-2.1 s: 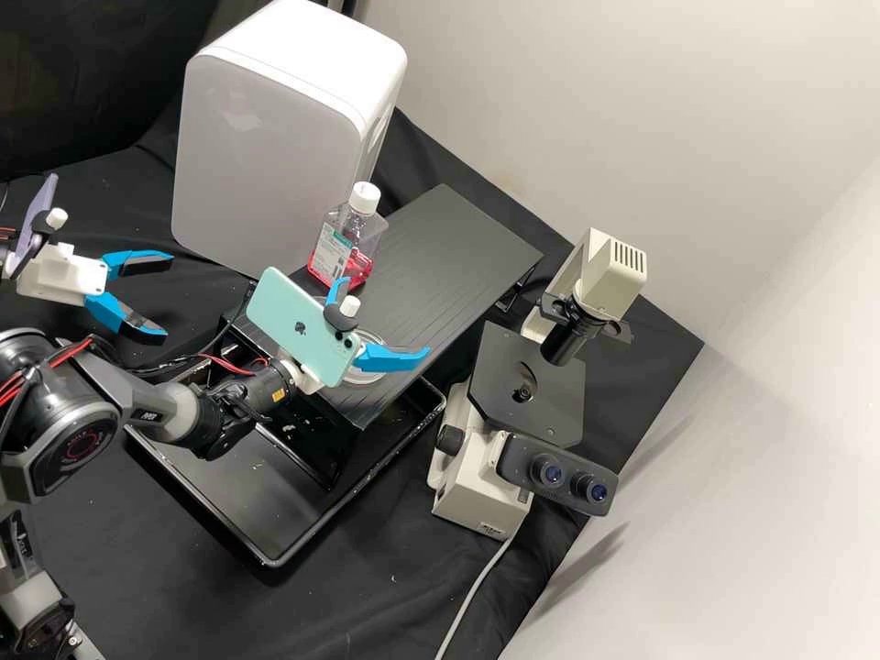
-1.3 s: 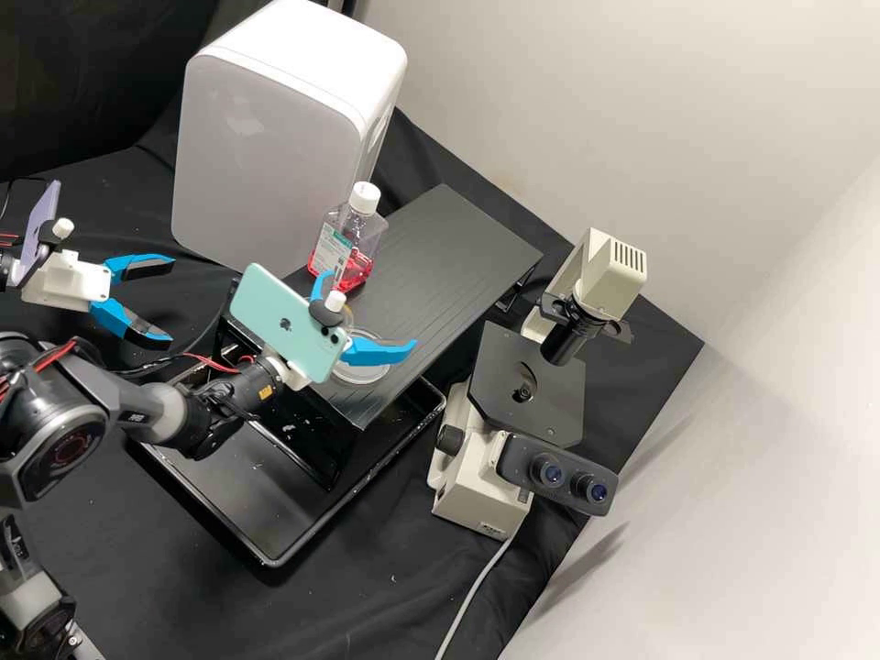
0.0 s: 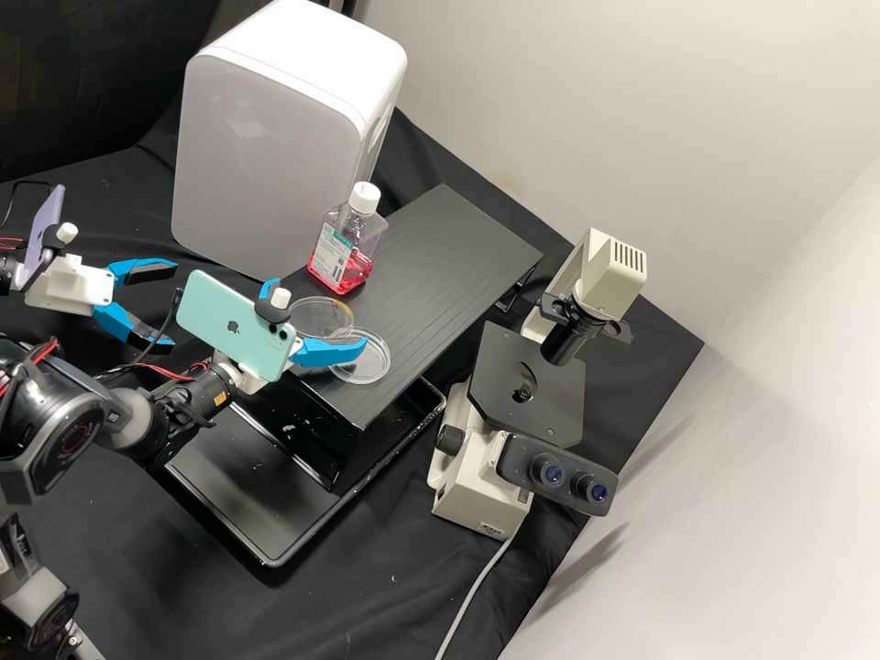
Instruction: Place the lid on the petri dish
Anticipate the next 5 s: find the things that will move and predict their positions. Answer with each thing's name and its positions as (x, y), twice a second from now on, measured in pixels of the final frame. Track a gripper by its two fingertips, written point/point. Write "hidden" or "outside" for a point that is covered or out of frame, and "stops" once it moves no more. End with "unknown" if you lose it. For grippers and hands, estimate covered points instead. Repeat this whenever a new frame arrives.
robot's right gripper: (360, 341)/(276, 283) (352, 331)/(292, 290) (352, 331)/(292, 290) (354, 331)/(293, 289) (365, 344)/(283, 286) (365, 344)/(282, 285) (350, 330)/(264, 278) (349, 330)/(264, 280) (344, 321)/(283, 284) (349, 325)/(289, 286) (356, 332)/(296, 291)

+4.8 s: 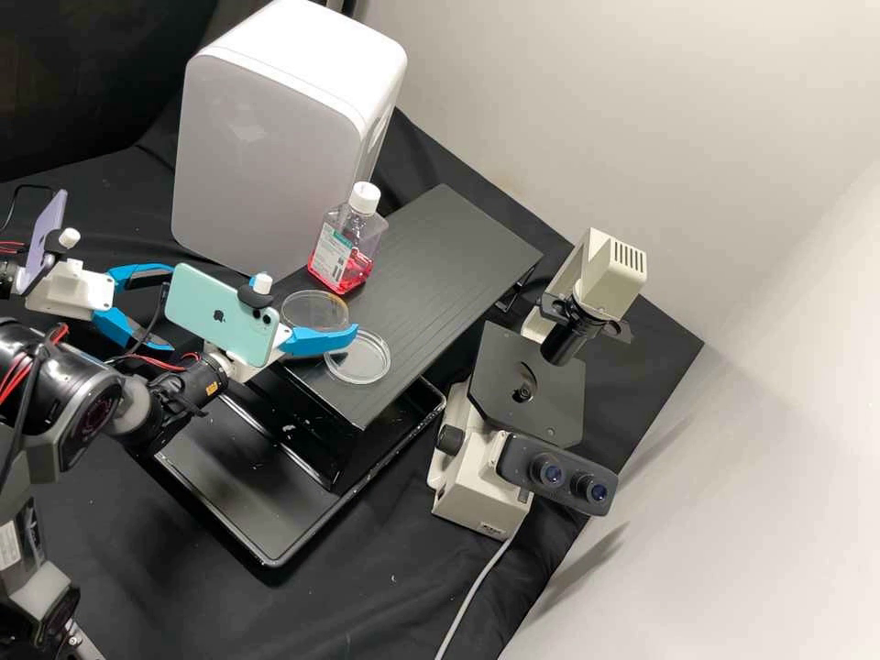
clear petri dish lid: (315, 313) (315, 313) (315, 313) (317, 313) (319, 315) (328, 320) (342, 337) (350, 347) (354, 350) stops
robot's right gripper: (349, 330)/(264, 280) (342, 321)/(281, 284) (349, 325)/(289, 287) (351, 329)/(291, 289) (369, 341)/(311, 297) (382, 369)/(329, 319) (386, 378)/(335, 325) (385, 379)/(334, 326) (388, 382)/(338, 326) (395, 395)/(347, 335) (384, 380)/(334, 323)

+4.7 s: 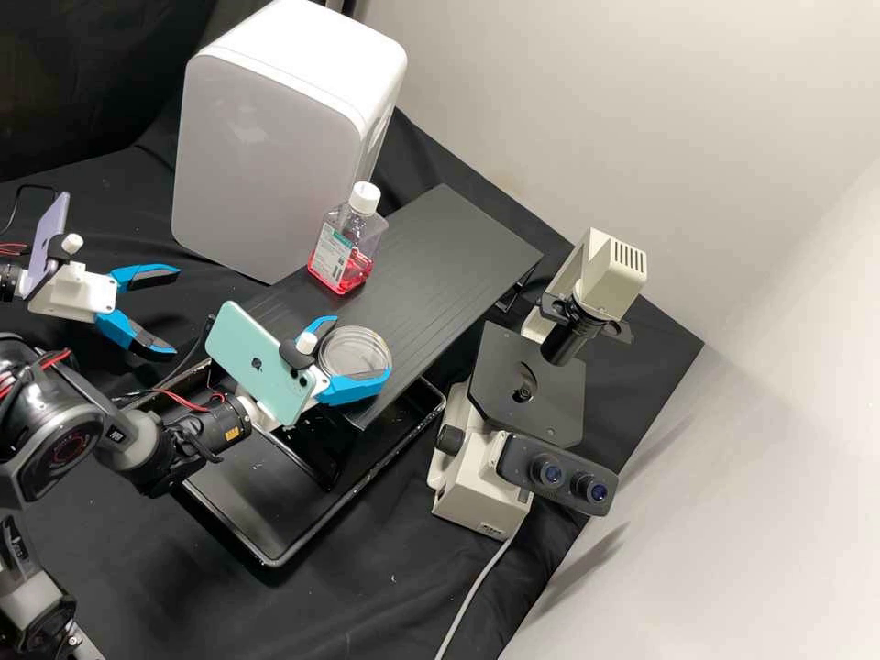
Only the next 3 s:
robot's right gripper: (386, 379)/(334, 326) (386, 378)/(333, 323) (396, 393)/(348, 334) (389, 387)/(340, 329) (383, 384)/(333, 327) (387, 399)/(318, 323) (387, 399)/(318, 323)

